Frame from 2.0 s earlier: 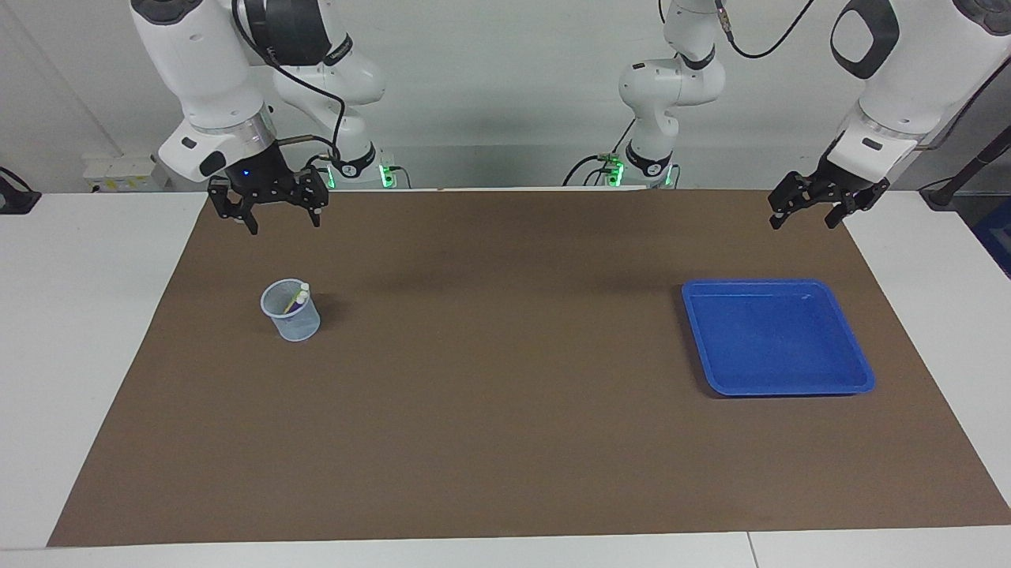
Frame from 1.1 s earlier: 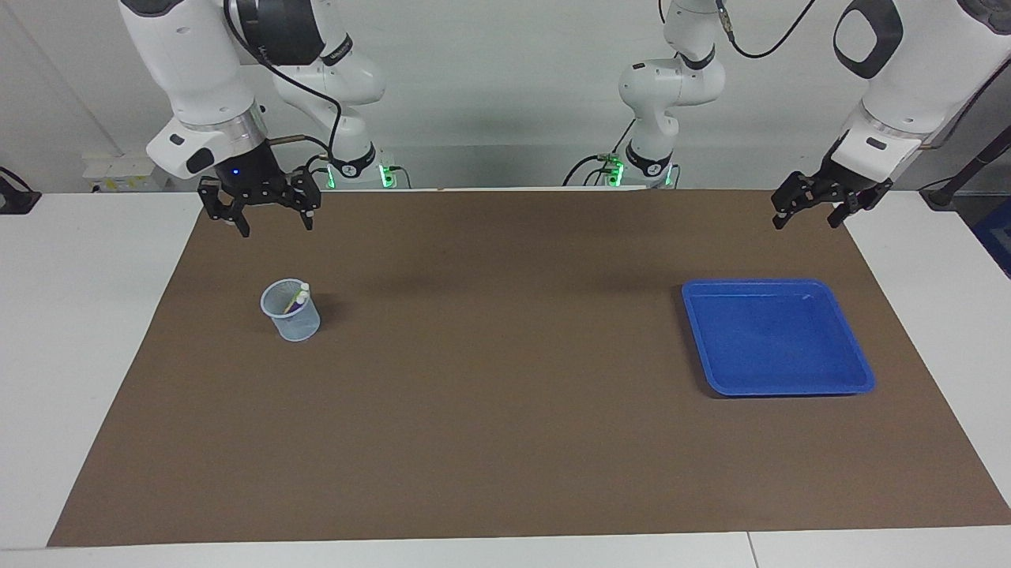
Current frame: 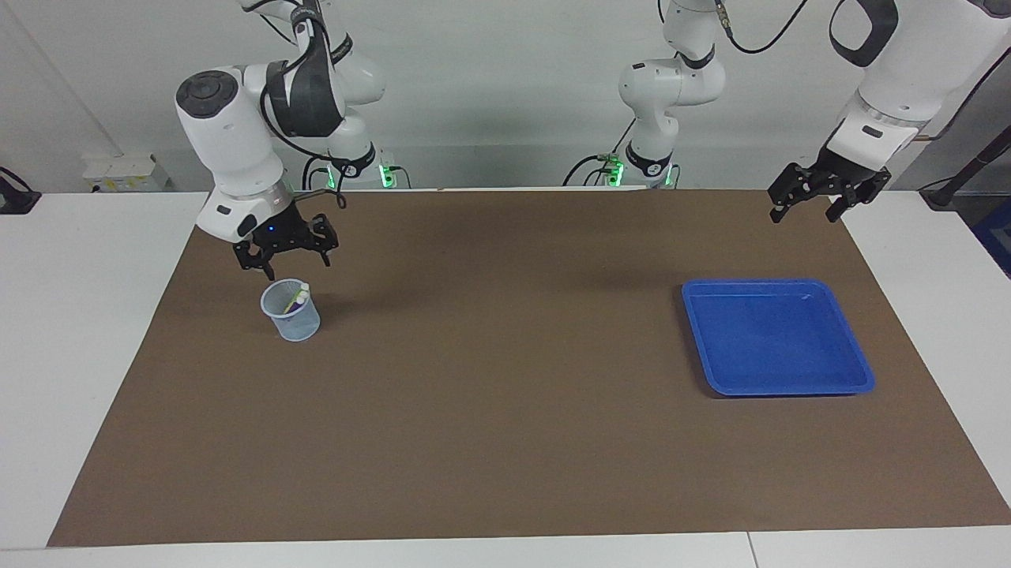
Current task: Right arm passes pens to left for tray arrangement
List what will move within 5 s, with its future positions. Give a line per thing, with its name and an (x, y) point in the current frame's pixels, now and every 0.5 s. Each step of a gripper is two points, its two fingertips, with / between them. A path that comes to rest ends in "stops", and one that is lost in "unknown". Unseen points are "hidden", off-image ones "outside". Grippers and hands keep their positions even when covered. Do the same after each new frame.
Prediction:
green pen: (292, 308) (292, 308) (292, 308) (292, 308) (292, 308) (293, 308) (295, 308) (297, 299) (291, 281) (343, 262) (434, 252)
robot's left gripper: (778, 218)/(830, 217) (770, 214)/(820, 213) (742, 215)/(792, 215) (681, 231)/(719, 227) (666, 237)/(689, 226) (647, 249)/(655, 232) (622, 238)/(626, 217) (618, 232)/(622, 211) (616, 230)/(624, 214) (626, 231)/(626, 215) (626, 239)/(617, 220)
robot's right gripper: (276, 277)/(327, 265) (291, 280)/(334, 274) (294, 279)/(335, 278) (295, 286)/(328, 285) (295, 291)/(324, 289) (291, 292)/(311, 290) (292, 292)/(304, 291) (288, 284)/(297, 282) (276, 263)/(286, 259) (321, 247)/(331, 243) (420, 239)/(428, 237)

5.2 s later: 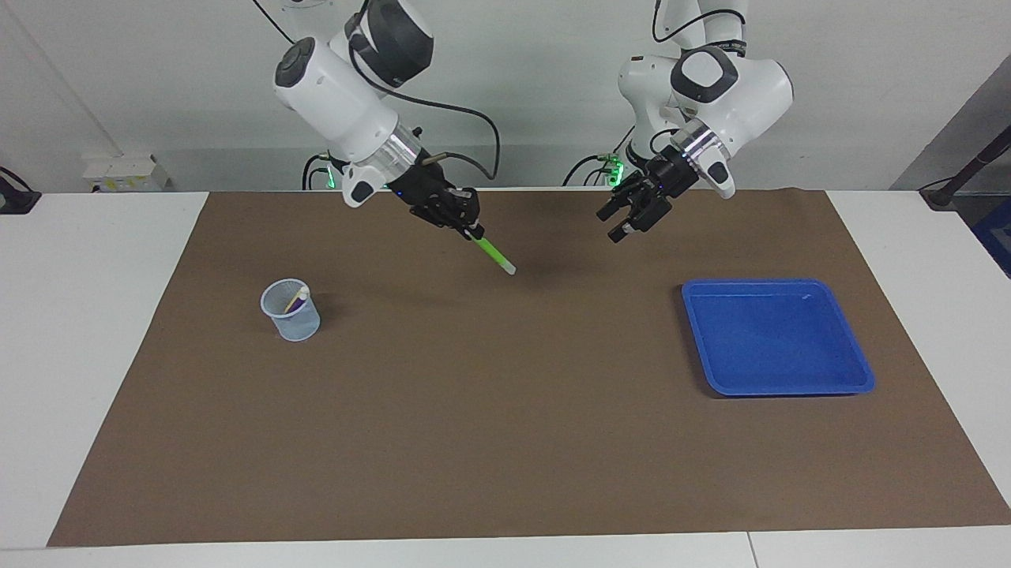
green pen: (491, 251) (548, 246) (566, 238) (568, 235) (566, 233) (561, 231) (567, 226) (614, 220) (656, 215) (706, 219) (720, 247)
robot's left gripper: (615, 239)/(603, 220) (595, 238)/(581, 217) (576, 240)/(559, 220) (565, 244)/(552, 228) (562, 242)/(559, 238) (557, 239)/(554, 235) (548, 235)/(546, 231) (610, 226)/(613, 224) (652, 219)/(658, 218) (708, 224)/(715, 224) (723, 248)/(731, 248)
robot's right gripper: (471, 237)/(479, 237) (542, 223)/(548, 223) (551, 216)/(556, 217) (551, 217)/(556, 218) (549, 215)/(555, 216) (542, 213)/(556, 216) (487, 221)/(524, 222) (391, 233)/(438, 228) (308, 269)/(356, 253) (297, 279)/(335, 268) (293, 288)/(332, 278)

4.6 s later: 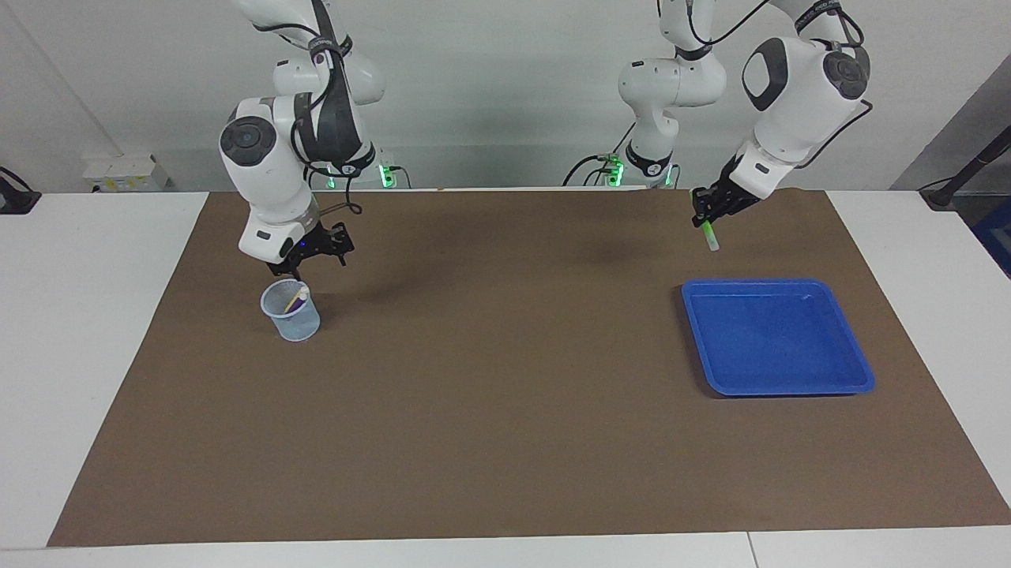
green pen: (706, 219) (723, 254) (729, 283) (725, 311) (723, 326) stops
yellow pen: (292, 308) (292, 308) (292, 308) (296, 303) (292, 288) (284, 263) (348, 244) (426, 241) (512, 232) (551, 233) (572, 231)
robot's left gripper: (716, 225)/(723, 225) (722, 257)/(730, 257) (721, 287)/(729, 287) (719, 316)/(727, 315) (717, 330)/(724, 330) (703, 332)/(730, 331) (701, 328)/(739, 325) (685, 315)/(722, 307) (658, 282)/(686, 265) (639, 269)/(650, 240) (635, 267)/(629, 235)
robot's right gripper: (295, 279)/(333, 269) (292, 292)/(331, 282) (296, 295)/(322, 289) (296, 291)/(306, 288) (282, 276)/(291, 273) (273, 244)/(283, 240) (330, 234)/(340, 230) (438, 232)/(447, 230) (500, 216)/(507, 216) (545, 213)/(549, 214) (557, 209)/(560, 211)

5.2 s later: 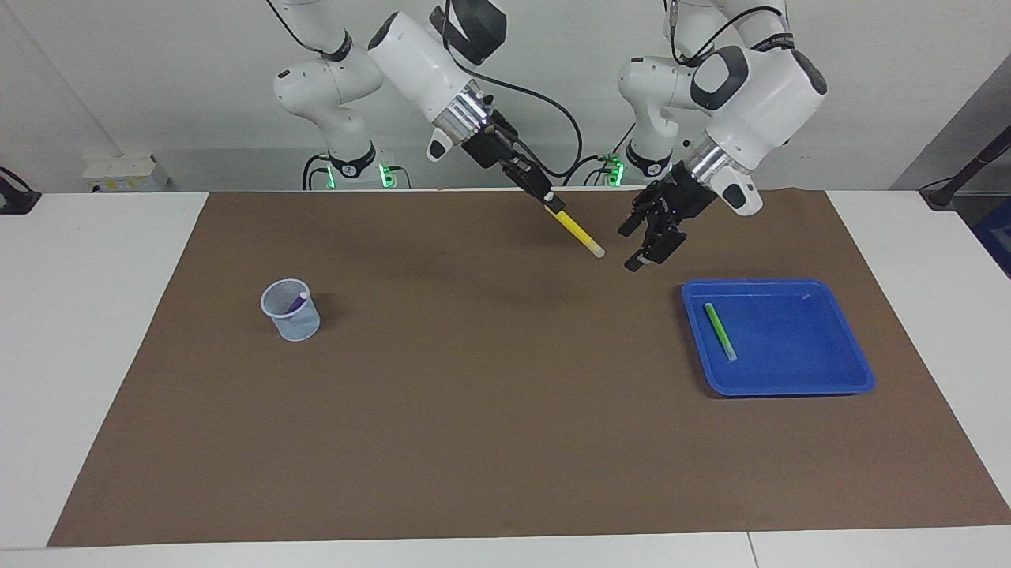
yellow pen: (577, 230) (580, 230) (580, 230) (580, 230) (578, 227) (577, 224) (610, 224) (654, 226) (717, 229) (750, 251) (758, 281)
robot's left gripper: (621, 269)/(612, 236) (593, 267)/(583, 237) (585, 263)/(576, 236) (580, 253)/(576, 236) (576, 243)/(575, 236) (576, 239)/(575, 232) (599, 239)/(599, 233) (647, 240)/(649, 236) (714, 239)/(720, 237) (744, 259)/(752, 258) (752, 291)/(760, 290)
robot's right gripper: (560, 208)/(564, 209) (561, 207)/(565, 209) (561, 207)/(565, 209) (561, 208)/(564, 209) (560, 208)/(564, 209) (550, 204)/(565, 209) (445, 226)/(486, 218) (361, 261)/(401, 236) (307, 290)/(325, 253) (305, 305)/(311, 284) (302, 309)/(308, 289)

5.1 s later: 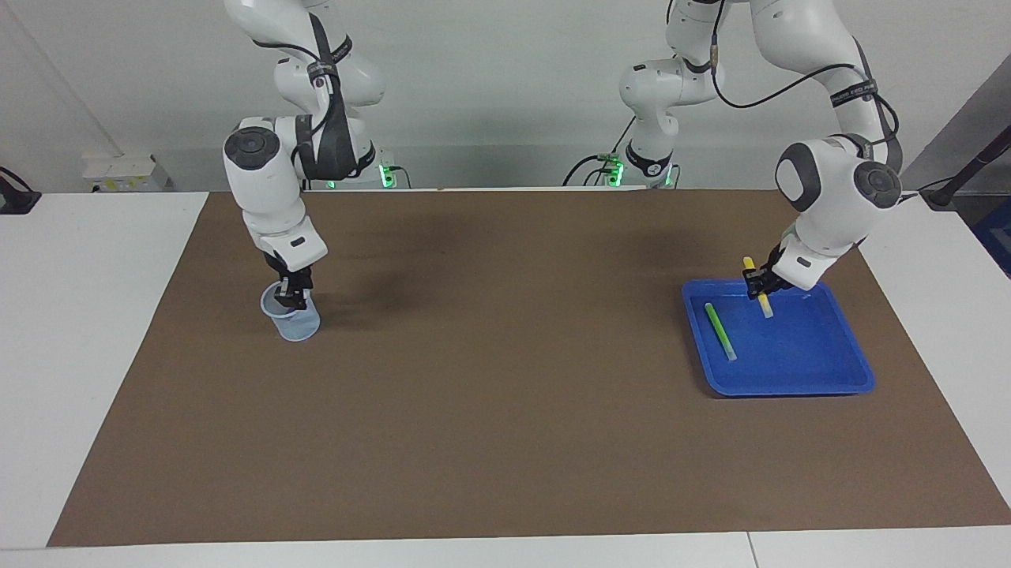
yellow pen: (758, 287) (756, 314) (754, 324) stops
purple pen: (294, 311) (294, 311) (294, 311) (294, 311) (293, 311) (291, 311) (278, 302) (279, 271) (349, 246) (411, 236) (545, 233)
robot's left gripper: (751, 298)/(759, 298) (750, 325)/(758, 324) (750, 336)/(758, 335) (741, 334)/(771, 330) (739, 330)/(778, 325) (735, 318)/(769, 310) (721, 296)/(750, 284) (678, 274)/(699, 254) (666, 249)/(671, 226) (656, 242)/(647, 214) (617, 246)/(601, 214)
robot's right gripper: (302, 309)/(308, 290) (303, 309)/(309, 290) (300, 309)/(306, 290) (298, 309)/(306, 290) (299, 308)/(306, 291) (301, 302)/(304, 295) (287, 292)/(291, 285) (271, 262)/(278, 255) (354, 239)/(362, 234) (436, 229)/(443, 227) (524, 226)/(529, 227)

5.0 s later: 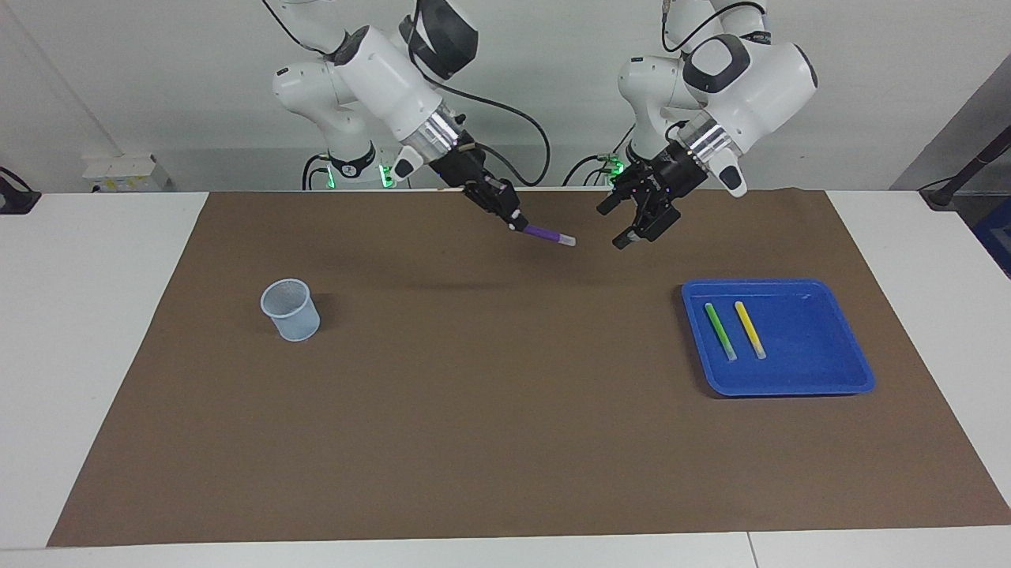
purple pen: (543, 234) (562, 229) (562, 230) (562, 230) (562, 230) (562, 230) (561, 230) (560, 230) (574, 228) (619, 220) (702, 209)
robot's left gripper: (621, 246)/(605, 215) (590, 238)/(577, 206) (563, 237)/(552, 210) (564, 237)/(554, 215) (564, 238)/(555, 223) (566, 242)/(555, 225) (560, 238)/(557, 233) (559, 238)/(556, 233) (563, 237)/(561, 232) (622, 226)/(624, 223) (694, 211)/(700, 210)
robot's right gripper: (517, 228)/(522, 228) (539, 220)/(542, 221) (538, 221)/(541, 222) (537, 221)/(541, 222) (537, 221)/(541, 222) (537, 222)/(540, 223) (536, 222)/(540, 224) (532, 221)/(540, 224) (492, 217)/(525, 218) (426, 227)/(468, 222) (351, 239)/(398, 226)

